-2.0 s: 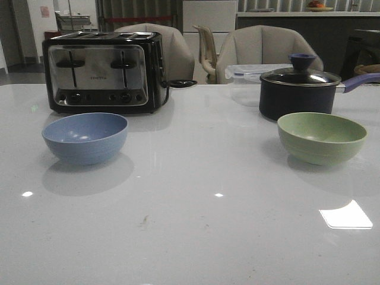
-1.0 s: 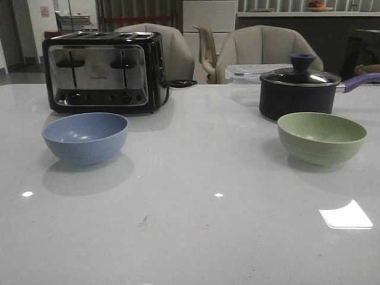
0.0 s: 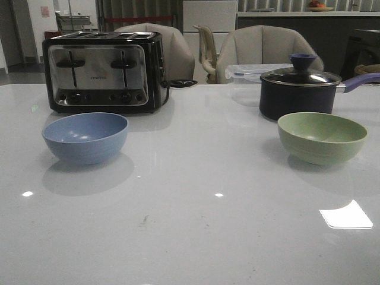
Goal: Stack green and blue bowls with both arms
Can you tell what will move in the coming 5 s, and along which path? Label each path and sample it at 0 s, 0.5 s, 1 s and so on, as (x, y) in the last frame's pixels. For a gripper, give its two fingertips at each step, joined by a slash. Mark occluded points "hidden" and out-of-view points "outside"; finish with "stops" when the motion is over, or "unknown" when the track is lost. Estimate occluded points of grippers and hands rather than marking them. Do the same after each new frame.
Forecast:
green bowl: (322, 138) (322, 138) (322, 138) (322, 138) (322, 138) (322, 138) (323, 138) (291, 104) (253, 93) (197, 155) (199, 167)
robot's right gripper: outside outside outside outside (372, 106)/outside (345, 134)/(379, 136) (348, 145)/(367, 146) (357, 106)/(369, 107) (259, 91)/(270, 90) (225, 153)/(235, 152) (227, 163)/(237, 162)

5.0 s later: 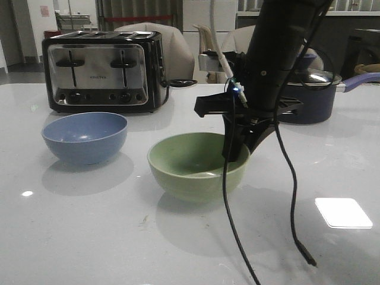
robot's left gripper: outside outside outside outside outside outside outside outside/(30, 106) (37, 118)/(69, 121) (48, 146)/(79, 150) (59, 148)/(69, 150)
robot's right gripper: (227, 163)/(237, 162) (218, 113)/(248, 112) (303, 13)/(341, 14) outside outside outside stops

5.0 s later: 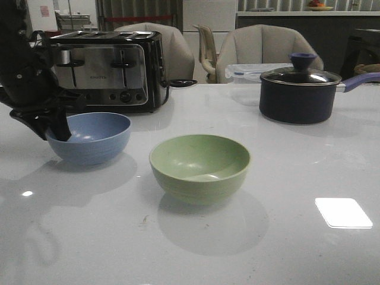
blue bowl: (88, 138) (81, 117) (146, 97) (193, 115) (204, 146) (203, 156) stops
robot's left gripper: (58, 148)/(70, 150) (54, 115)/(61, 115) (107, 82)/(114, 81) (174, 111)/(182, 112) (177, 145)/(192, 147) (165, 115)/(191, 118) (99, 20)/(131, 18) outside outside outside outside

